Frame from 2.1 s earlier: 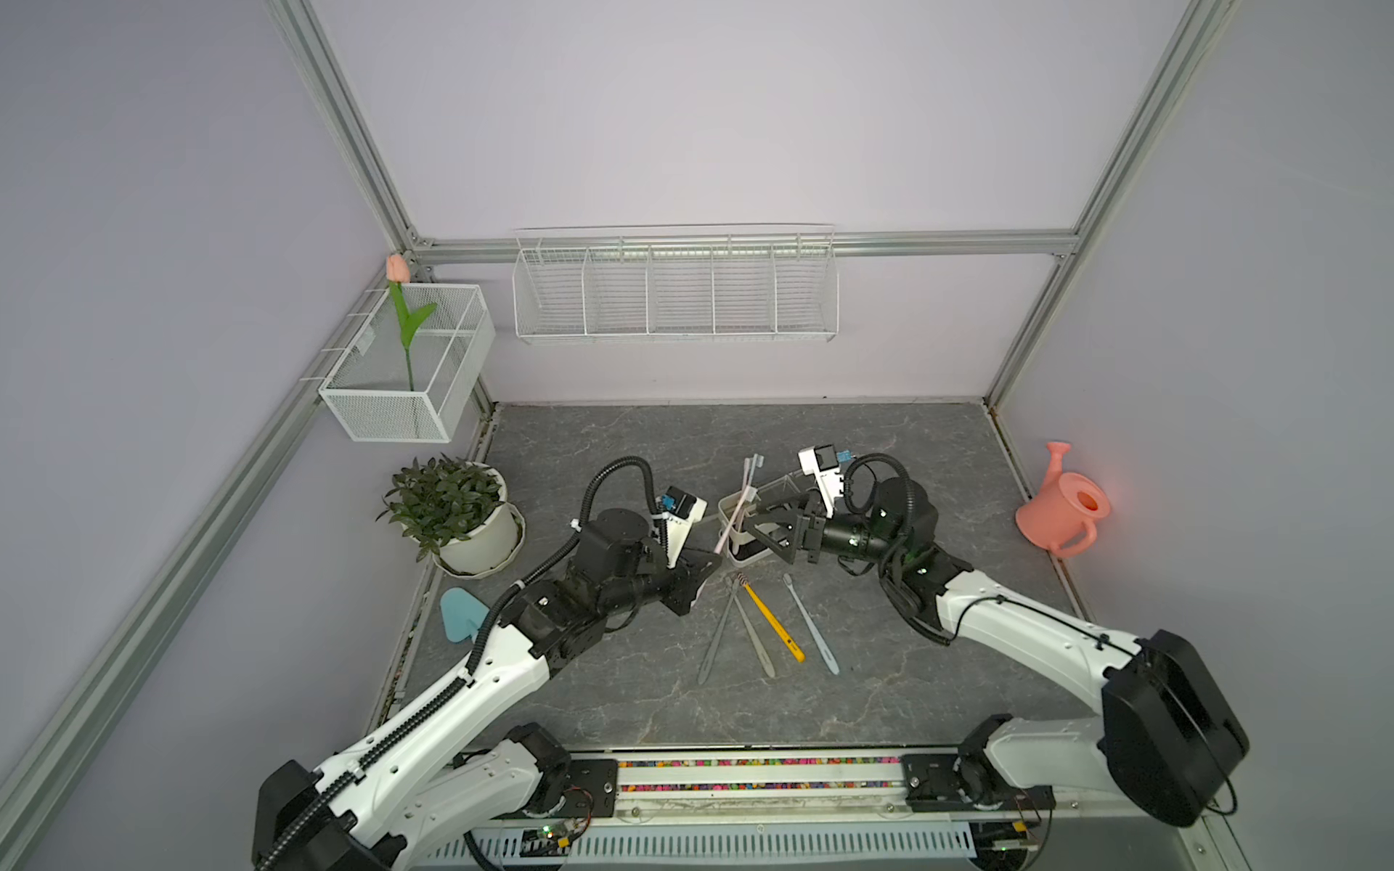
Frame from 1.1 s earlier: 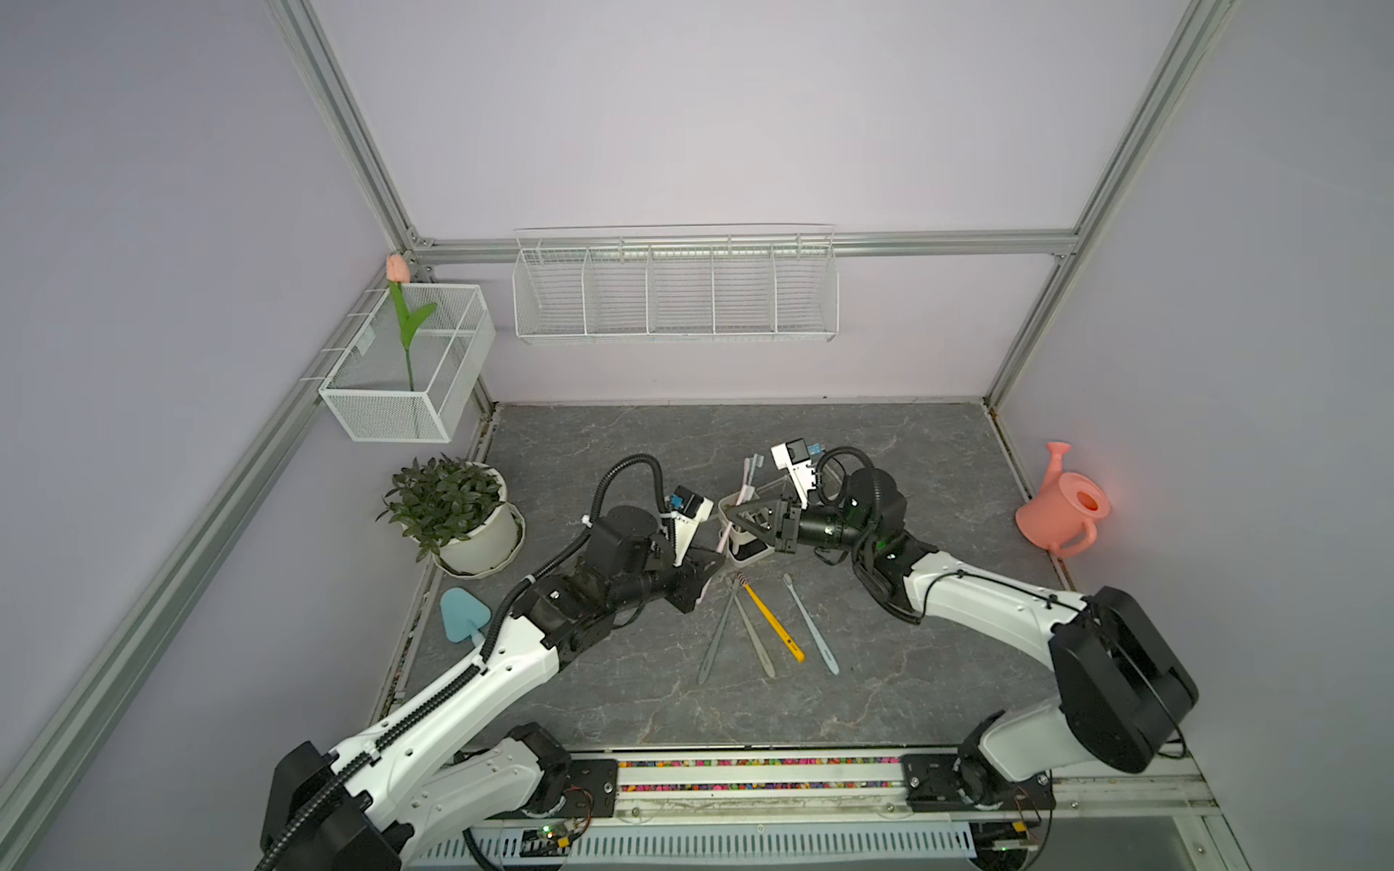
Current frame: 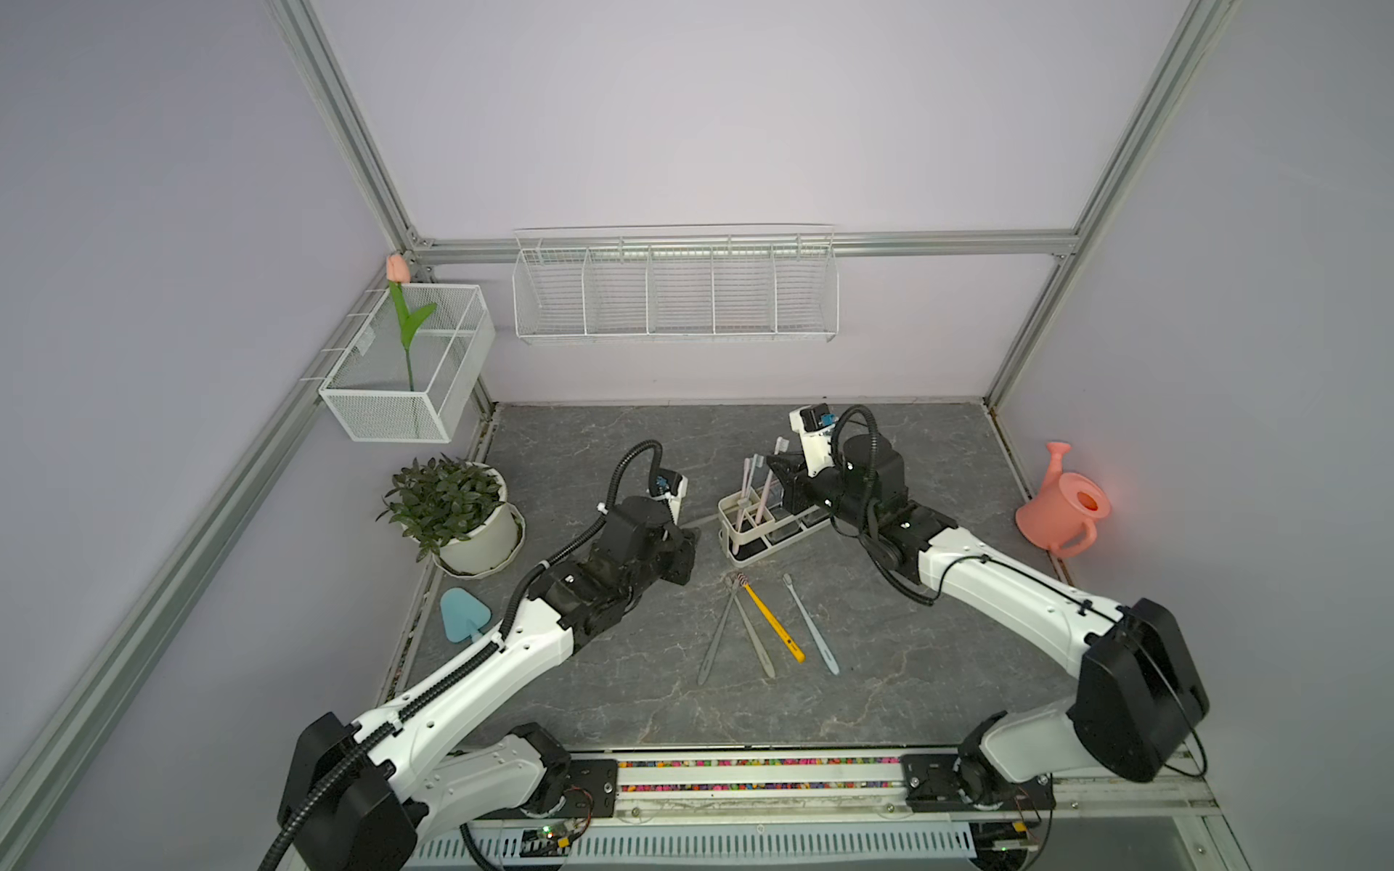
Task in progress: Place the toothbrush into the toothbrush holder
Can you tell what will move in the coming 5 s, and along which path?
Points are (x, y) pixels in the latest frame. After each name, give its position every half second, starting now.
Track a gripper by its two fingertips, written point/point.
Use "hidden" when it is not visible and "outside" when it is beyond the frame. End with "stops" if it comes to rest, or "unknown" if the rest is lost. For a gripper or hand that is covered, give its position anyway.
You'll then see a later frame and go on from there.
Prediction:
left gripper: (677, 525)/(699, 536) (679, 521)/(701, 532) (680, 520)/(700, 531) (680, 520)/(699, 531) (680, 520)/(699, 531) (681, 521)/(700, 532) (690, 521)/(707, 535) (698, 522)/(713, 538) (699, 521)/(711, 539) (690, 519)/(698, 538) (706, 522)/(717, 542)
right gripper: (767, 457)/(769, 464) (763, 435)/(767, 442) (760, 433)/(764, 440) (759, 441)/(764, 448) (757, 456)/(761, 463) (750, 475)/(755, 482) (755, 477)/(761, 487) (760, 478)/(767, 491) (785, 476)/(793, 495) (837, 471)/(843, 497) (841, 473)/(845, 499)

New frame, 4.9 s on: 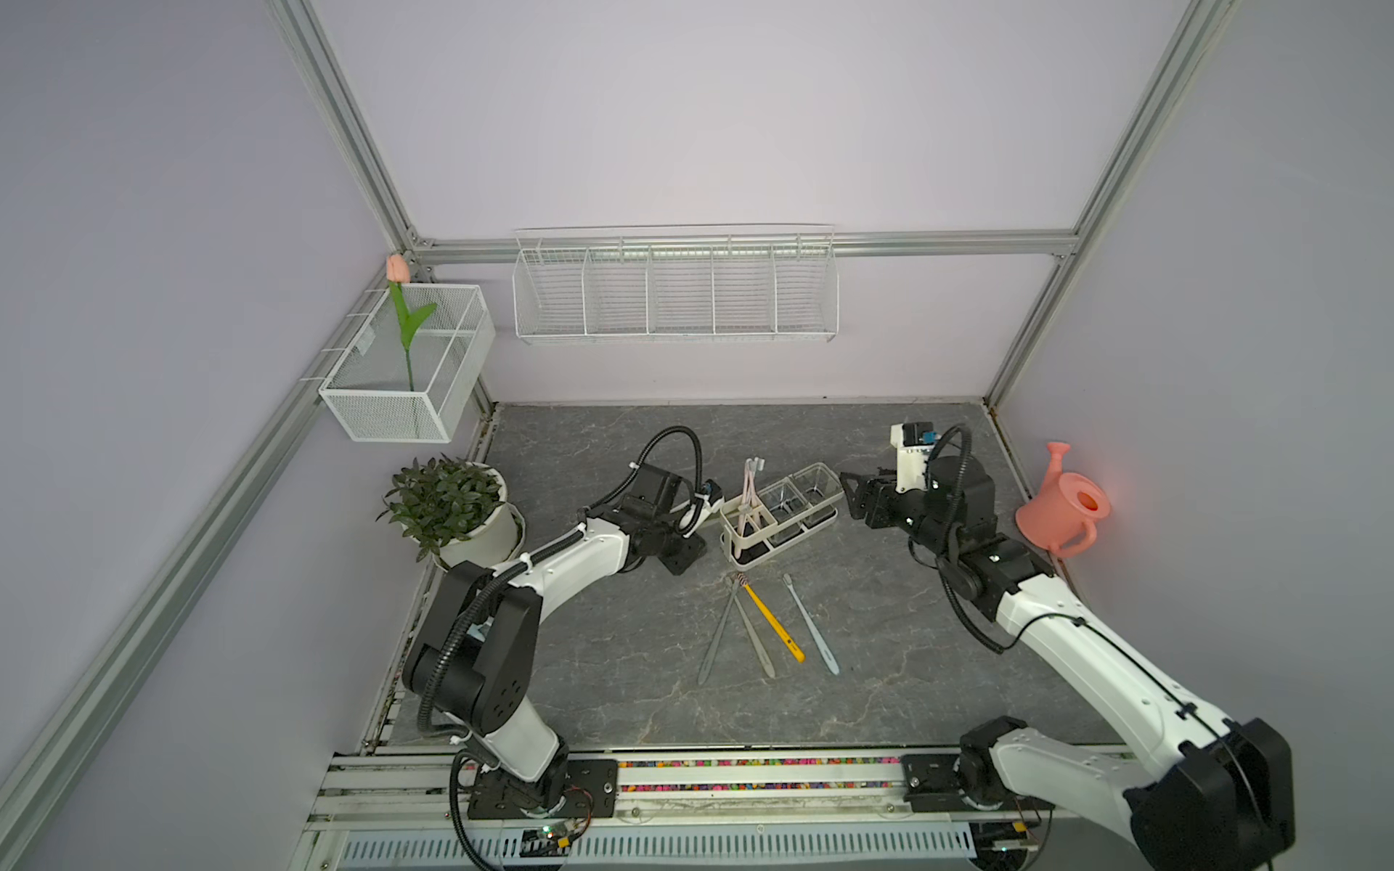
right gripper: (841, 473)/(845, 499) (841, 477)/(847, 501) (845, 477)/(852, 503) (848, 478)/(855, 504) (850, 480)/(858, 505) (851, 483)/(858, 507) (845, 485)/(851, 509) (834, 482)/(842, 508) (831, 479)/(841, 506) (830, 476)/(841, 504) (813, 478)/(824, 506)

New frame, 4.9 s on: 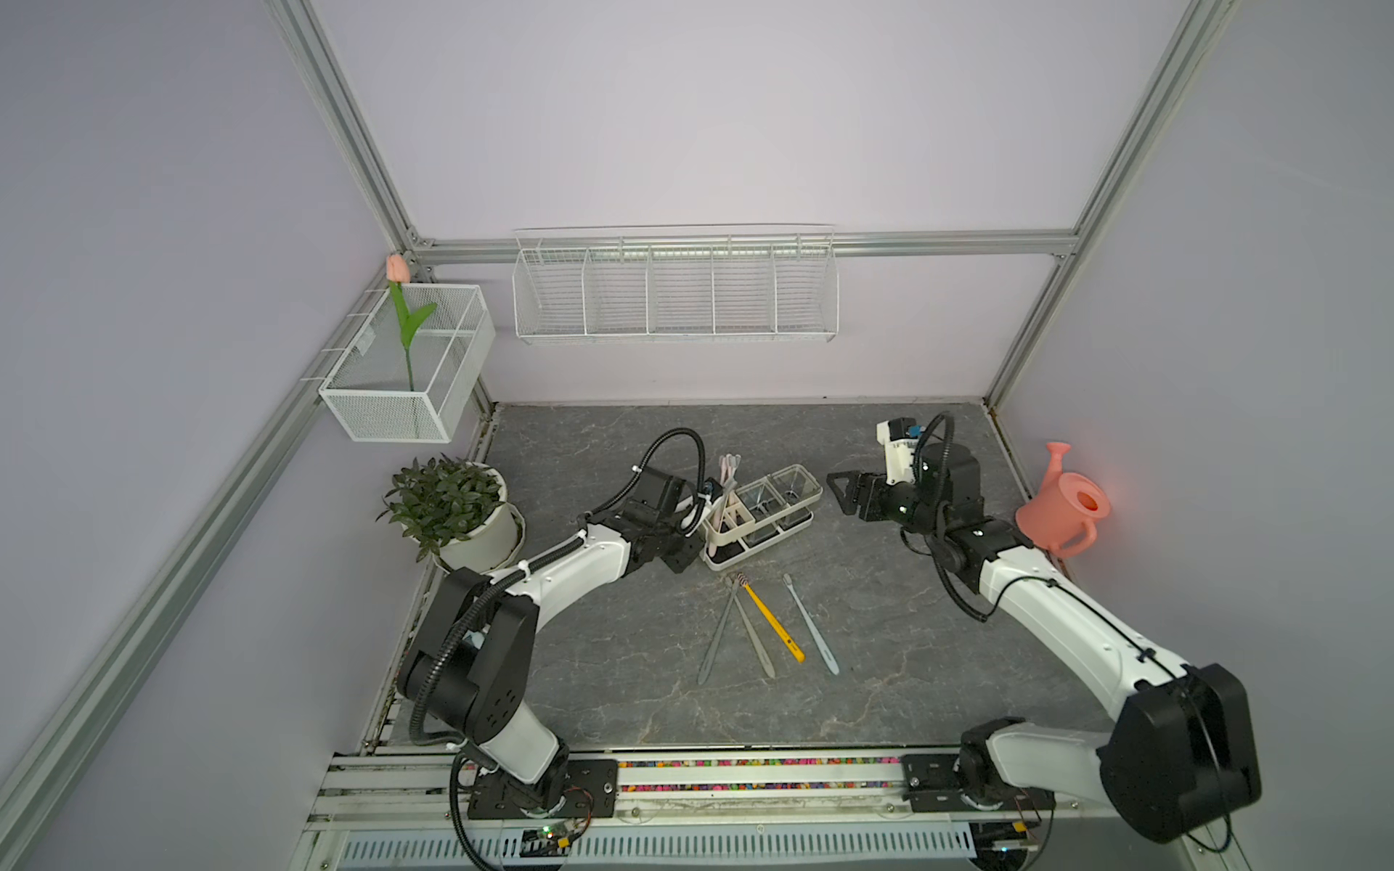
left gripper: (706, 531)/(710, 540) (706, 529)/(710, 538) (706, 528)/(710, 536) (706, 527)/(710, 536) (704, 527)/(709, 536) (704, 527)/(708, 536) (704, 529)/(710, 538) (708, 531)/(714, 544) (690, 525)/(704, 544) (684, 525)/(699, 544) (677, 525)/(693, 543)
right gripper: (826, 475)/(836, 503) (762, 492)/(775, 516) (741, 484)/(752, 508) (725, 483)/(738, 504) (720, 482)/(731, 499) (720, 481)/(728, 494) (721, 481)/(728, 492) (723, 481)/(732, 494) (730, 468)/(740, 486) stops

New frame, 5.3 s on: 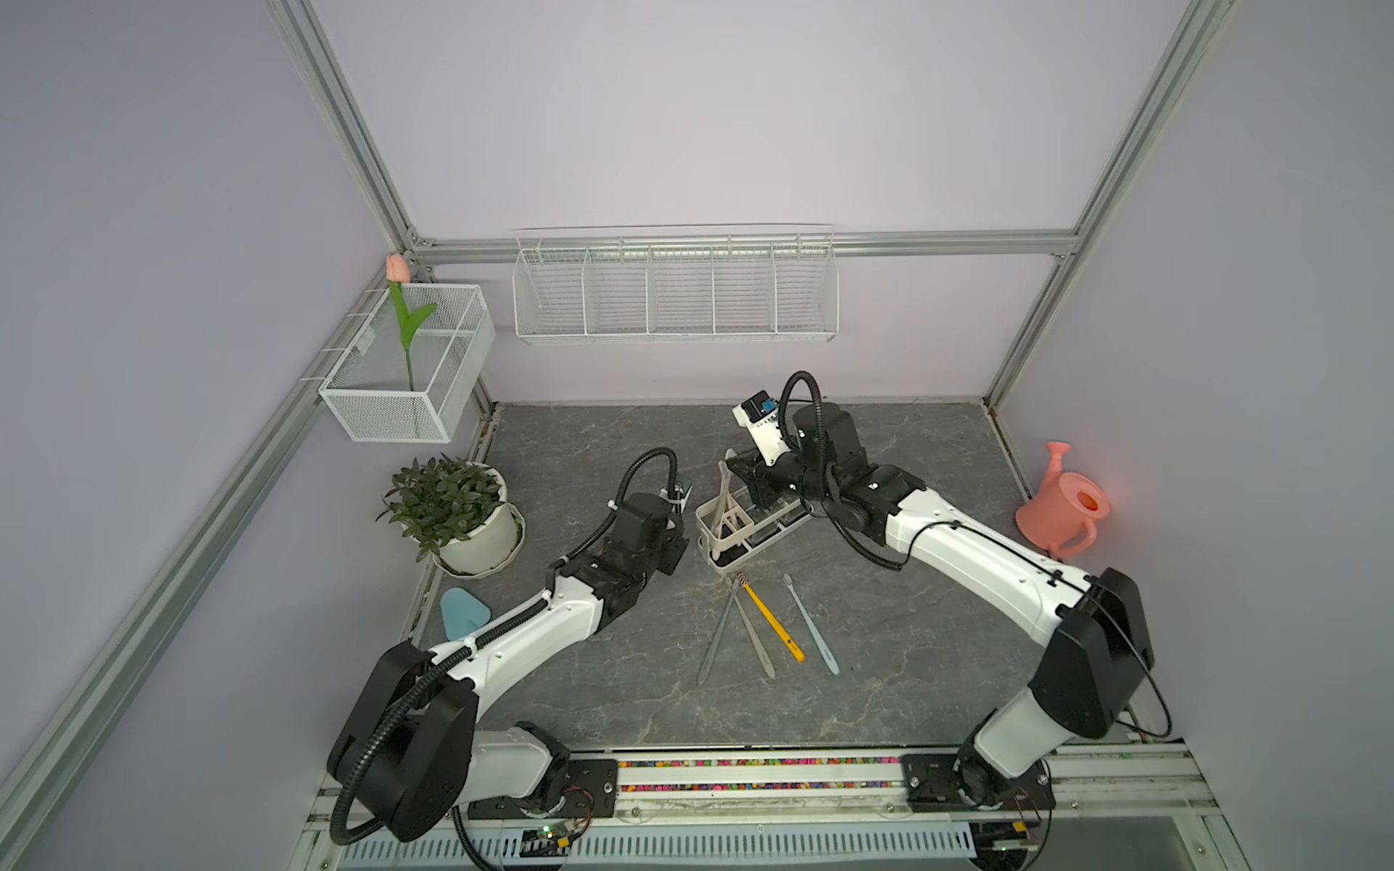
left gripper: (673, 525)/(690, 542) (673, 525)/(690, 542) (673, 526)/(690, 543) (673, 527)/(691, 544) (675, 527)/(693, 545) (678, 530)/(695, 548) (698, 546)/(715, 563) (724, 591)/(743, 606) (723, 619)/(741, 631) (725, 619)/(740, 628) (732, 605)/(743, 611)
right gripper: (725, 457)/(736, 473) (716, 474)/(727, 483) (710, 489)/(721, 496) (710, 501)/(721, 507) (711, 502)/(722, 509) (714, 507)/(726, 517) (728, 495)/(742, 512) (810, 465)/(818, 492) (848, 479)/(855, 506) (843, 499)/(856, 529) (829, 520)/(853, 558)

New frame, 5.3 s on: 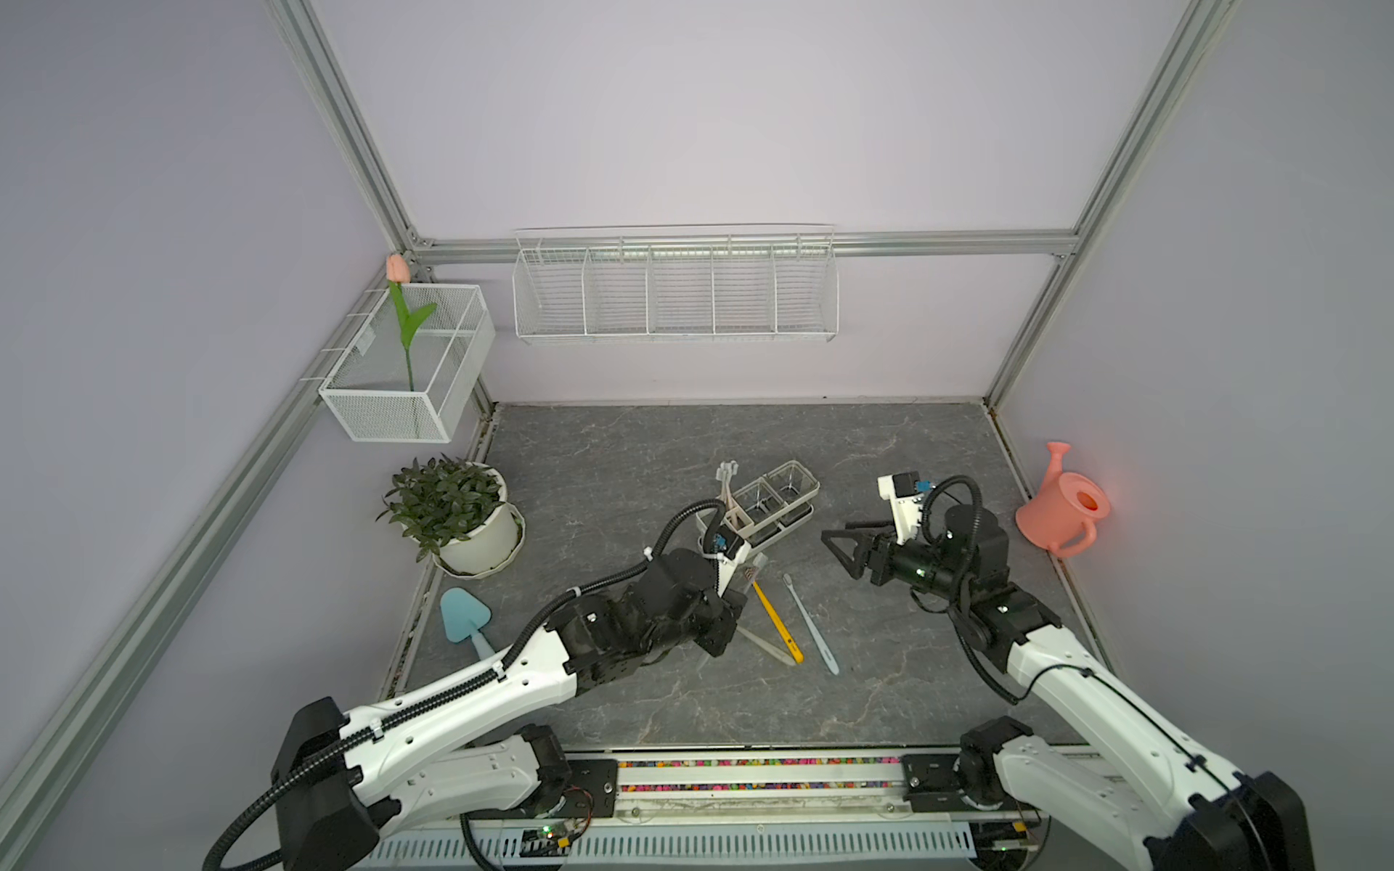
grey toothbrush: (734, 603) (754, 590) (760, 577) (760, 568) (756, 566) (756, 562) (769, 540) (749, 499) (724, 489) (718, 492) (714, 500)
left gripper: (736, 597)/(745, 601) (754, 586)/(762, 590) (760, 573)/(769, 577) (758, 566)/(764, 571) (756, 564)/(762, 568) (752, 562)/(762, 568) (728, 542)/(747, 551) (642, 527)/(664, 531) stops
right gripper: (821, 533)/(852, 575) (788, 547)/(799, 577) (775, 551)/(784, 573) (771, 547)/(780, 564) (762, 542)/(767, 551) (764, 533)/(769, 542) (773, 507)/(778, 516) (743, 468)/(747, 477) (720, 459)/(724, 468) (708, 463)/(712, 472) (702, 473)/(707, 482)

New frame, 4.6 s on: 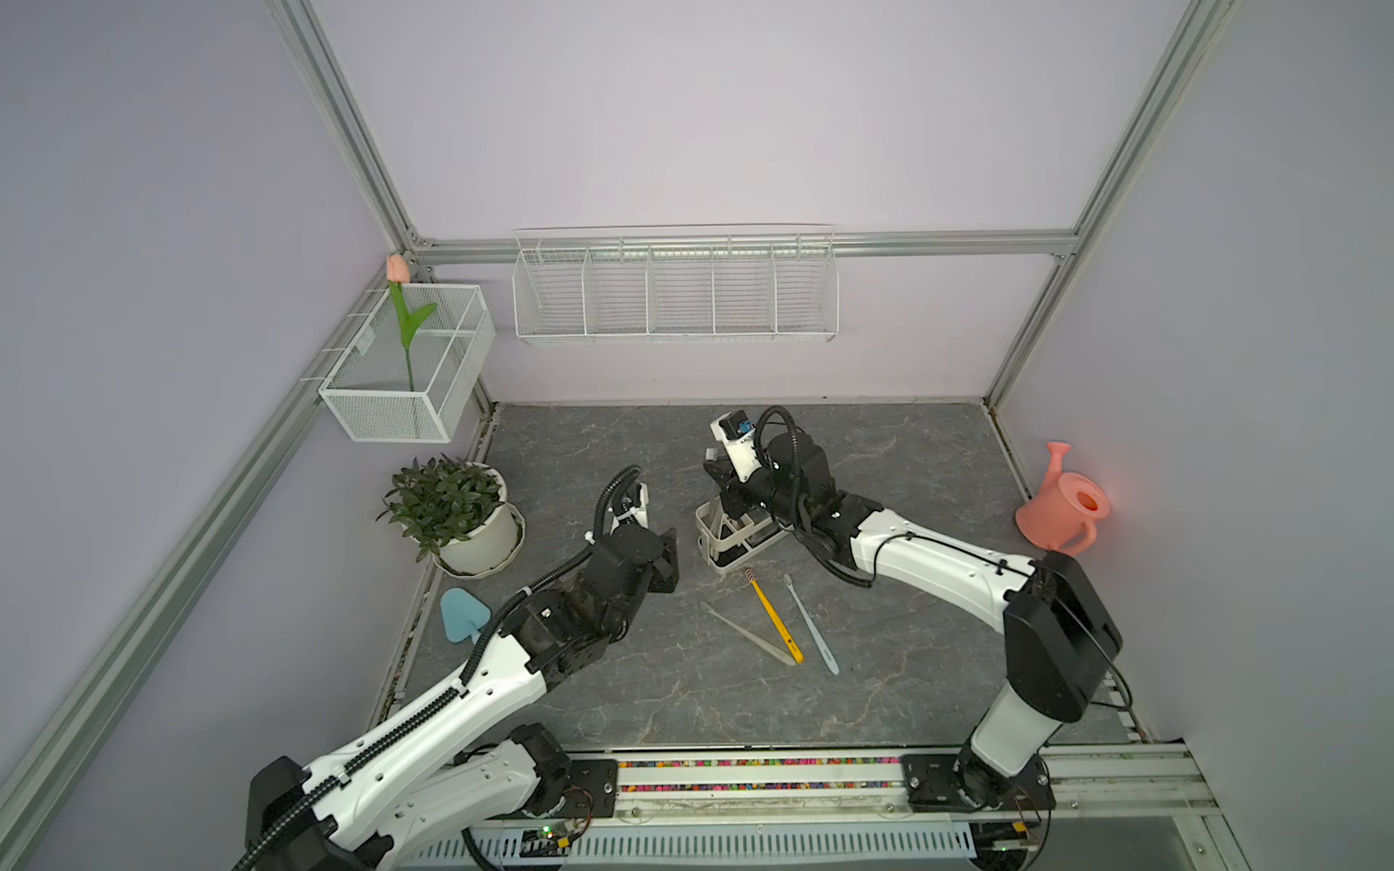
grey toothbrush: (717, 492) (713, 503) (710, 511) stops
left gripper: (654, 527)/(675, 533) (651, 529)/(673, 536) (649, 529)/(671, 536) (649, 529)/(671, 536) (649, 529)/(671, 536) (649, 529)/(671, 536) (649, 529)/(671, 536) (658, 520)/(680, 525) (650, 548)/(672, 553) (637, 554)/(661, 556) (630, 560)/(654, 562)
right gripper: (706, 464)/(710, 473) (701, 476)/(707, 485) (700, 487)/(707, 495) (701, 493)/(708, 500) (701, 500)/(711, 505) (704, 501)/(719, 500) (725, 490)/(740, 483) (760, 592)/(775, 584) (754, 620)/(772, 612) (743, 634)/(762, 631) (740, 640)/(758, 642)

